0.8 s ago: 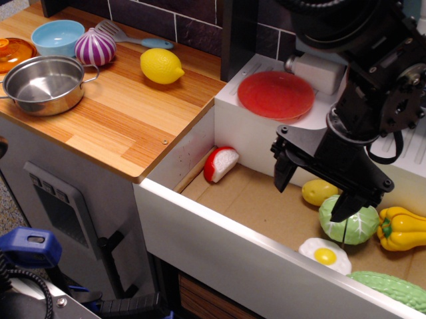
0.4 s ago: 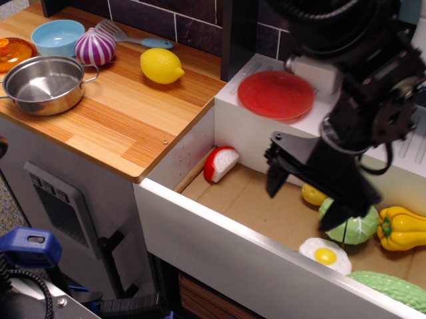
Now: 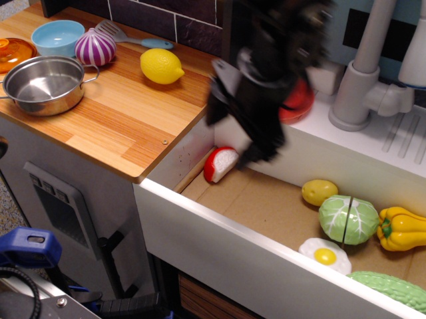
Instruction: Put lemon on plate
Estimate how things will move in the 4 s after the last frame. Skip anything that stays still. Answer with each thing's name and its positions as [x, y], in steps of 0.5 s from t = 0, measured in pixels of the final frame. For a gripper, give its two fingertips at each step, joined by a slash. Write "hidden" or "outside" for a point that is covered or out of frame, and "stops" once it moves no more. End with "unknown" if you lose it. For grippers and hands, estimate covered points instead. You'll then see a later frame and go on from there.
yellow lemon: [161, 66] [161, 66] [161, 66] [161, 66] [160, 70] [158, 73] [160, 83] [197, 85] [253, 74]
black robot gripper: [210, 124]/[240, 167] [173, 89]/[186, 125] [160, 61]/[156, 94] [168, 48]/[155, 81] [168, 54]/[153, 86] [162, 63]/[148, 93] [161, 77]/[150, 106] [199, 80]/[187, 109] [257, 70]/[242, 100]

